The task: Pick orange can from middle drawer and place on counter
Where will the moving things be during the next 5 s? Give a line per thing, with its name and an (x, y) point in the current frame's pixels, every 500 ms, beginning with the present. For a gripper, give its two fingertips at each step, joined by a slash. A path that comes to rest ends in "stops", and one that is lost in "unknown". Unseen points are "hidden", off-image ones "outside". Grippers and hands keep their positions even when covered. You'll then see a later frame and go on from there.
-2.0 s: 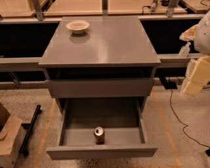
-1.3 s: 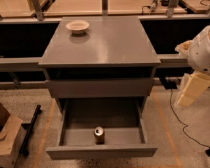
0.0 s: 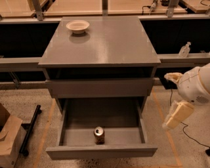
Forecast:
robot gripper: (164, 127)/(165, 76) (150, 133)/(151, 87) (143, 136)/(146, 92) (138, 136)/(142, 94) (126, 133)/(134, 95) (120, 131)/(129, 97) (118, 131)/(127, 99) (113, 132)/(122, 102) (108, 134)/(117, 106) (100, 138)/(111, 112) (96, 142)/(107, 117)

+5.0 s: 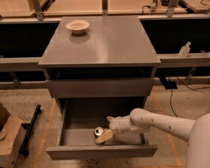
orange can: (99, 136) (99, 136) (99, 136) (100, 136) (103, 131) (111, 122) (122, 108) (136, 96) (139, 92) (143, 82) (146, 72)
robot gripper: (96, 142)/(107, 117) (94, 141)/(102, 121) (91, 137)/(95, 125) (91, 136)/(95, 126) (95, 130)/(99, 122) (102, 120)/(106, 112) (114, 105)/(117, 97) (127, 92)/(129, 85) (130, 87)/(132, 81) (132, 77)/(134, 70) (134, 67)/(136, 59)

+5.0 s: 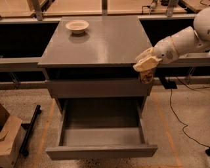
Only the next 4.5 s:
orange can: (146, 72) (146, 50) (143, 35) (139, 28) (137, 27) (136, 28) (136, 31) (135, 37) (136, 40) (136, 42)
robot gripper: (134, 67)/(136, 59) (133, 44)/(135, 36) (130, 28)/(133, 21) (127, 18)/(131, 12) (126, 17)/(131, 11) (126, 18)/(131, 13) (126, 22)/(131, 17) (125, 27)/(131, 23) (124, 32)/(132, 26) (123, 35)/(133, 28)

